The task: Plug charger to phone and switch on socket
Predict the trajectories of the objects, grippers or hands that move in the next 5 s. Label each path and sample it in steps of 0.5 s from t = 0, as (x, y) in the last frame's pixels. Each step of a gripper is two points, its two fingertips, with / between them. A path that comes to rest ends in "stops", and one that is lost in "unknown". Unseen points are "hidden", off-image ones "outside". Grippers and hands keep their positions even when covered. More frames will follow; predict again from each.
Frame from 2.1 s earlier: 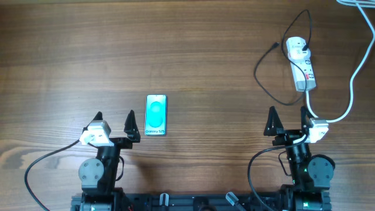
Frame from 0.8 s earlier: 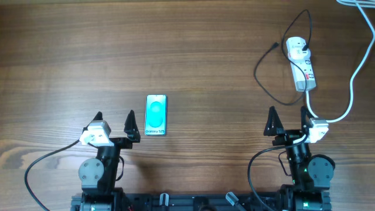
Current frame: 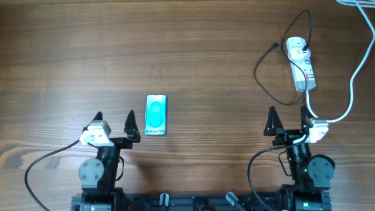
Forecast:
robot's left gripper: (102, 113)/(131, 111) (102, 113)/(131, 111) (101, 115)/(132, 114) (102, 102)/(133, 100) (115, 99)/(146, 99) (118, 92)/(150, 92) (124, 94)/(154, 94) (118, 103)/(149, 101) (124, 106)/(153, 103) (139, 115)/(166, 117) (144, 116)/(169, 119)

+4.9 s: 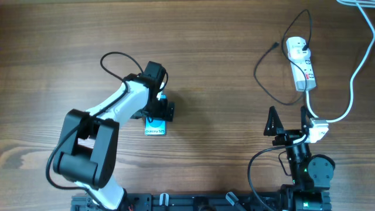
Galaxy S25 phone with teal screen: (156, 115) (154, 114) (154, 114) (156, 113) (161, 103) (164, 98) (163, 100) (162, 103) (162, 113) (168, 97) (173, 94)
robot's left gripper: (144, 116)/(169, 119) (147, 116)/(163, 118) (147, 116)/(162, 118) (150, 118)/(165, 119) (154, 105)/(171, 103) (155, 102)/(172, 100) (161, 113)/(177, 109) (157, 106)/(168, 94) (156, 123)/(168, 113) (164, 104)/(173, 92) (171, 101)/(177, 86)

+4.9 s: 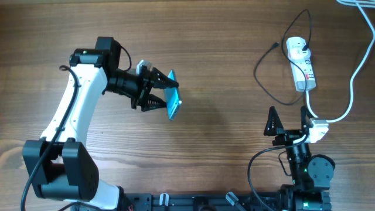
Galaxy S25 phone with teal screen: (172, 95) (175, 92) (174, 92) (172, 92) (170, 92) (168, 93) (165, 94) (172, 96) (189, 89) (202, 85) (210, 89)
robot's left gripper: (169, 102)/(176, 88) (172, 100)/(178, 84) (172, 100)/(178, 84) (171, 101)/(177, 85) (164, 99)/(177, 89) (161, 93)/(178, 90) (157, 93)/(174, 91) (159, 96)/(176, 94) (187, 96)/(201, 88) (201, 89)/(213, 76) (210, 97)/(223, 85)
robot's right gripper: (272, 107)/(302, 107) (272, 107)/(302, 107) (272, 107)/(302, 107) (272, 107)/(302, 107) (272, 107)/(302, 107) (272, 107)/(302, 107) (279, 105)/(310, 107) (286, 104)/(313, 110) (244, 123)/(254, 121) (229, 118)/(242, 110) (216, 101)/(230, 96)

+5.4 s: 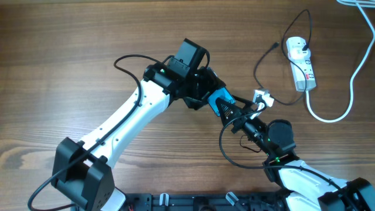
Galaxy S25 phone with teal screen: (217, 93) (219, 96) (218, 97) (215, 100) (211, 104) (209, 106) (208, 105) (198, 102) (193, 103) (191, 105) (187, 107)
robot's left gripper: (210, 99)/(223, 87) (212, 103)/(226, 91) (211, 102)/(224, 91) (207, 103)/(229, 87) (165, 90)/(187, 71) (135, 89)/(156, 69) (135, 104)/(158, 87) (147, 99)/(166, 81) (146, 103)/(164, 80) (124, 132)/(140, 112) (137, 121)/(149, 100)
robot's right gripper: (218, 100)/(228, 96) (218, 101)/(223, 99) (219, 101)/(220, 101) (219, 101)/(220, 101) (218, 108)/(218, 108) (216, 111)/(216, 111) (215, 110)/(215, 111) (209, 106)/(208, 107) (201, 106)/(201, 106) (201, 107)/(201, 108) (198, 106)/(198, 107)

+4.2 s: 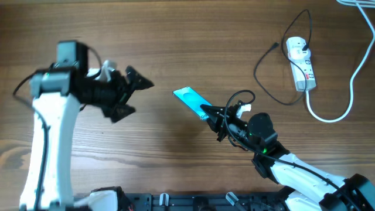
Galaxy S25 phone with teal screen: (193, 104) (189, 106) (185, 108) (185, 110) (186, 109) (184, 110) (183, 110) (182, 109) (180, 109) (175, 108) (173, 110)
robot's left gripper: (136, 108)/(153, 86) (127, 132)/(140, 112) (154, 115)/(166, 96) (168, 110)/(178, 92) (178, 109)/(185, 95) (178, 105)/(184, 93) (180, 100)/(181, 97) (180, 98)/(180, 98) (176, 97)/(176, 97) stops
robot's right gripper: (201, 107)/(201, 108) (201, 108)/(201, 108) (195, 110)/(195, 110) (191, 114)/(191, 115) (193, 111)/(193, 111) (189, 113)/(188, 114) (190, 111)/(190, 111) (190, 109)/(190, 111) (197, 105)/(199, 114) (204, 114)/(215, 123) (205, 112)/(218, 122)

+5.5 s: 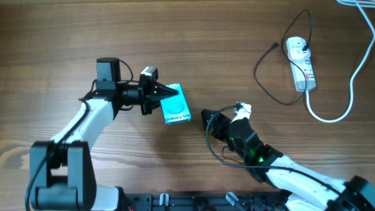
Galaxy S25 phone with teal screen: (175, 104) (182, 105) stops
black charger cable: (285, 60) (285, 60) (285, 60) (285, 60) (284, 60) (281, 65) (278, 69) (277, 70) (277, 71) (277, 73) (276, 78)
robot's left gripper: (177, 95)/(177, 94) (185, 97)/(185, 97) stops
robot's right gripper: (204, 111)/(220, 120) (245, 72)/(269, 83) (260, 46)/(279, 57) (261, 47)/(274, 56) (260, 53)/(260, 53) (234, 96)/(243, 98) (229, 82)/(243, 84) (233, 84)/(244, 85) (237, 90)/(242, 90) (239, 90)/(239, 90) (240, 100)/(240, 100)

